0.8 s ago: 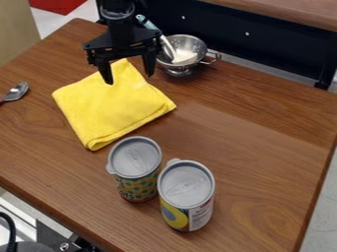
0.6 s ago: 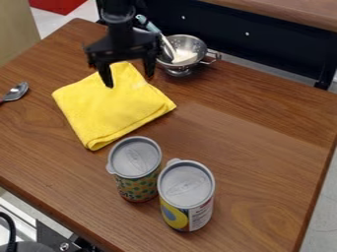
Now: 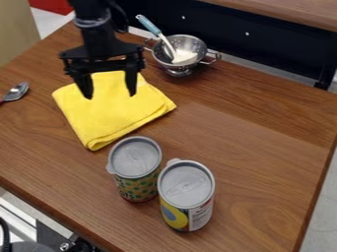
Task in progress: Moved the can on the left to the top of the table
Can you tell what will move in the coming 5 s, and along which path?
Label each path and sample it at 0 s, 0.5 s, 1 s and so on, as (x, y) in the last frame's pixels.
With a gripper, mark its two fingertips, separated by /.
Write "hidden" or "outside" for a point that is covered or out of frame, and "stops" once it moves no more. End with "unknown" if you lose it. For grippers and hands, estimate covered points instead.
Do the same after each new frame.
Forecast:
peas and carrots can: (135, 169) (135, 169) (135, 169) (138, 168) (142, 153) (151, 134) (173, 123) (198, 114) (223, 105) (232, 98) (237, 94)
black robot gripper: (89, 98)/(132, 96) (63, 138)/(108, 142) (68, 180)/(112, 192) (94, 191)/(135, 206) (104, 172)/(143, 186) (115, 148)/(152, 161) (141, 140)/(177, 152) (169, 134)/(205, 147) (197, 128)/(234, 141) (207, 126)/(245, 137) (203, 137)/(242, 149)

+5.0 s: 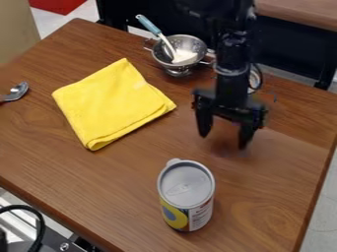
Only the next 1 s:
black robot gripper: (203, 137)/(242, 149) (159, 132)/(198, 139) (124, 106)/(164, 104)

